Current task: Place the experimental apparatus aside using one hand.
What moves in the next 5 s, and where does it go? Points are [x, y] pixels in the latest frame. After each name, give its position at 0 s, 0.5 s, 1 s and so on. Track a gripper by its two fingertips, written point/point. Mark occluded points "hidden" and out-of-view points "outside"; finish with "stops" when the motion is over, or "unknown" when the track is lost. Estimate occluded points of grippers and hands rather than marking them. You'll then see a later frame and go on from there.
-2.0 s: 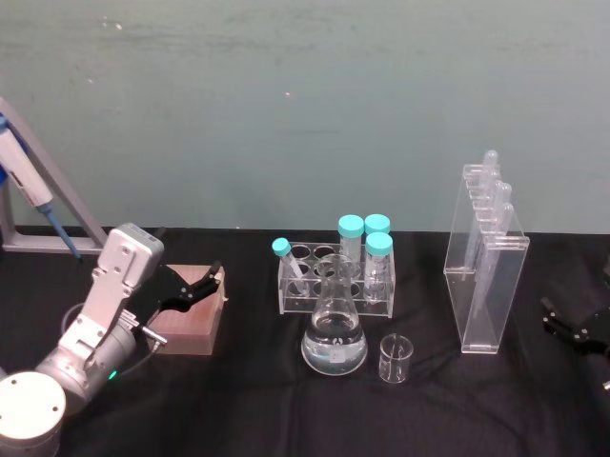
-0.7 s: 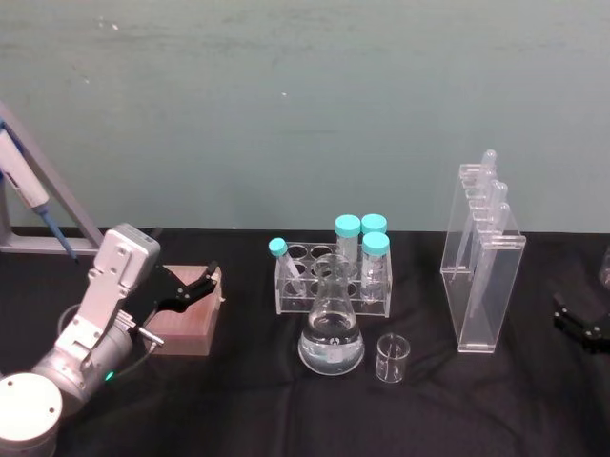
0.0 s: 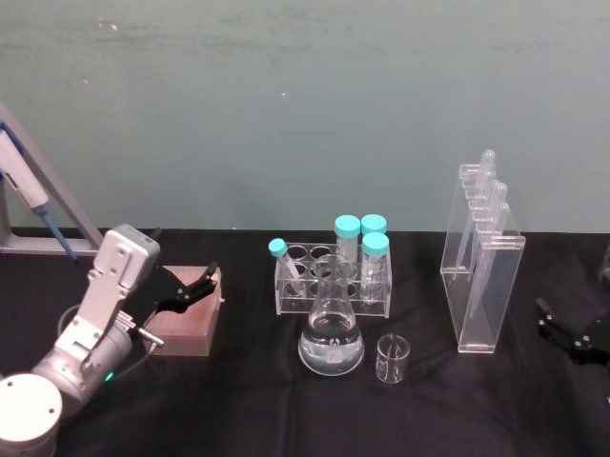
robot's right gripper: [548, 308]/outside [520, 304]/[583, 278] [507, 291]/[572, 269] [493, 275]/[559, 258] [487, 259]/[554, 246] [482, 246]/[548, 234] [479, 239]/[544, 227] [473, 232]/[538, 221] [469, 231]/[532, 220] stops

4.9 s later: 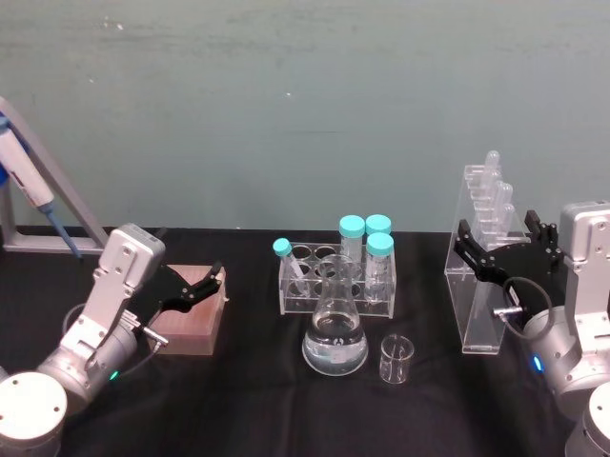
clear acrylic dropper rack: [485, 253] [485, 253] [485, 253] [485, 252] [484, 251] [484, 252] [484, 255] [479, 257] [476, 257] stops
robot's right gripper: [466, 229]/[530, 220] [465, 228]/[528, 219] [464, 227]/[527, 219] [463, 225]/[526, 216] [461, 223]/[525, 213] [461, 223]/[524, 214] [461, 223]/[524, 214] [471, 221]/[514, 214] [473, 220]/[511, 214] stops

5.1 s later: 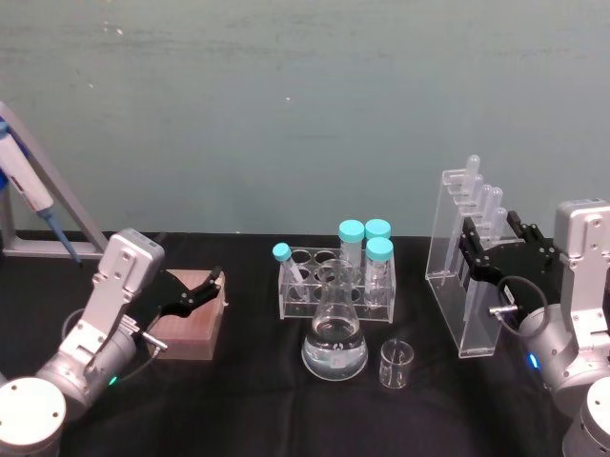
clear acrylic dropper rack: [472, 259] [484, 260] [497, 259] [512, 255] [529, 250] [547, 247] [567, 246] [585, 244] [597, 243] [601, 244] [605, 244]
robot's right gripper: [472, 222]/[510, 217] [482, 220]/[521, 215] [492, 216]/[532, 210] [507, 212]/[547, 208] [528, 210]/[569, 206] [549, 209]/[591, 205] [572, 207]/outside [593, 208]/outside [608, 206]/outside outside outside

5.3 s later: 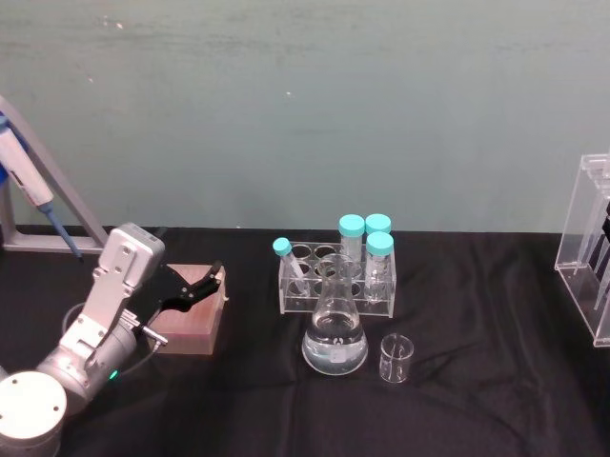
robot's right gripper: outside outside outside outside outside outside [608, 220]/outside [606, 221]/outside [601, 221]/outside [602, 218]/outside outside

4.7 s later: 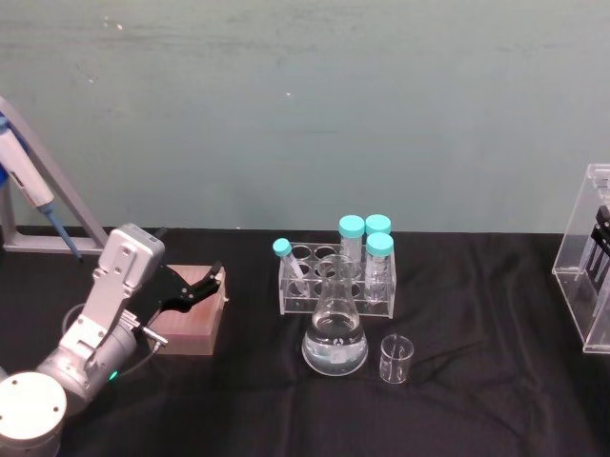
robot's right gripper: [605, 215]/outside outside [597, 194]/outside [538, 209]/[605, 180] [484, 244]/[537, 209] [450, 281]/[491, 242] [424, 313]/[459, 270] [408, 332]/[438, 288] [394, 344]/[421, 297] [388, 352]/[412, 305] [381, 359]/[403, 310]

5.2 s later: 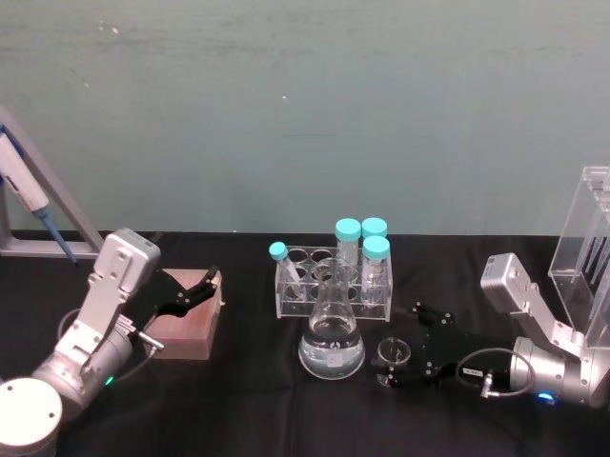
small glass beaker: [393, 362] [393, 360] [393, 358] [394, 358] [396, 358] [396, 358] [396, 358] [396, 358] [396, 357] [397, 354] [400, 348]
robot's right gripper: [379, 362]/[400, 312] [375, 367]/[395, 317] [375, 364]/[395, 316] [374, 369]/[394, 321] [375, 373]/[394, 326] [377, 371]/[396, 324] [377, 371]/[396, 324] [377, 371]/[397, 324] [379, 361]/[392, 333] [381, 359]/[391, 335] [383, 354]/[393, 330]

